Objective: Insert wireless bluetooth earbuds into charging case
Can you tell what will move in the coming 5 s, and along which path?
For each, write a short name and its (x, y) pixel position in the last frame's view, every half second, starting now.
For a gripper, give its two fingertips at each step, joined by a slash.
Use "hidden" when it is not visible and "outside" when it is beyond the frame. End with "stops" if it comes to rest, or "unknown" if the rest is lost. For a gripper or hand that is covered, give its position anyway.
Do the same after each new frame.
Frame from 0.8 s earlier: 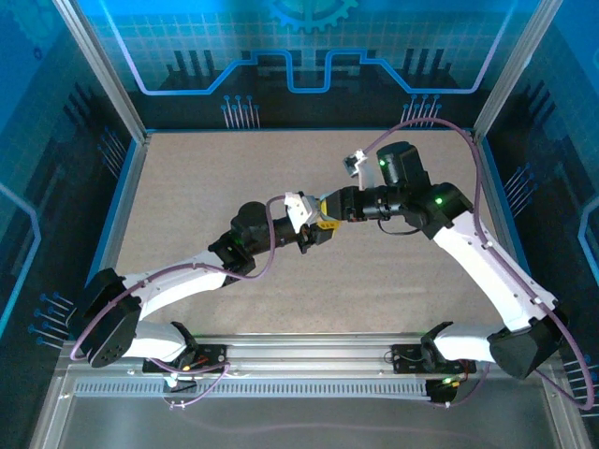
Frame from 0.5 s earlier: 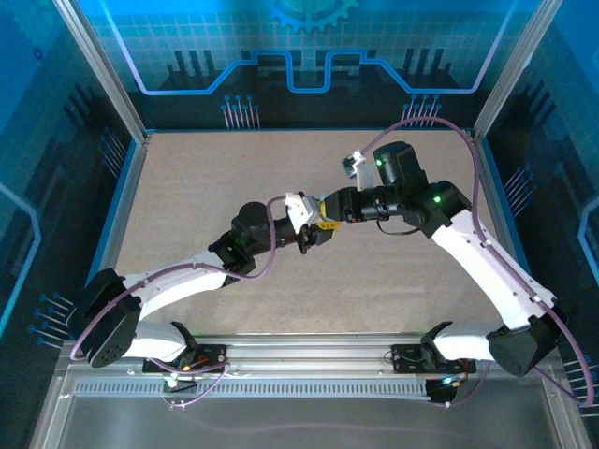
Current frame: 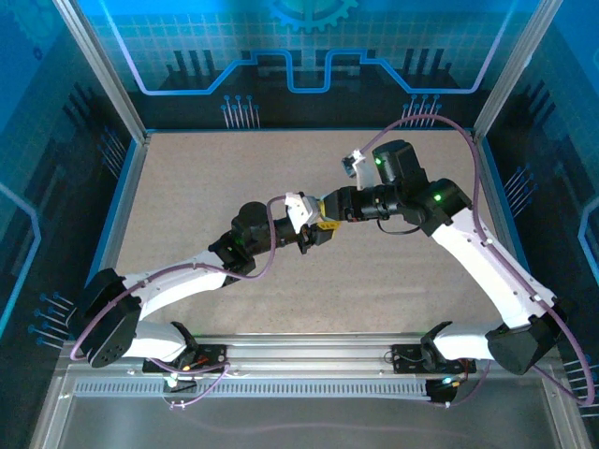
teal earbud charging case: (329, 208) (329, 207) (333, 210) (339, 220) (339, 219) (338, 217) (336, 213) (333, 210) (343, 222) (332, 247) (327, 251)
robot's left gripper: (333, 208)/(339, 220) (334, 206)/(340, 218) (334, 207)/(340, 220) (340, 218)/(344, 232) (338, 217)/(343, 232) (338, 213)/(343, 227) (336, 206)/(341, 220) (336, 205)/(341, 219) (325, 200)/(339, 226) (308, 194)/(327, 220) (245, 184)/(276, 198)
robot's right gripper: (323, 205)/(331, 206) (329, 201)/(339, 201) (361, 190)/(374, 193) (355, 187)/(367, 197) (345, 191)/(356, 200) (342, 196)/(353, 204) (341, 206)/(348, 215) (338, 207)/(340, 210) (349, 214)/(352, 218) (335, 245)/(339, 248) (338, 239)/(352, 247)

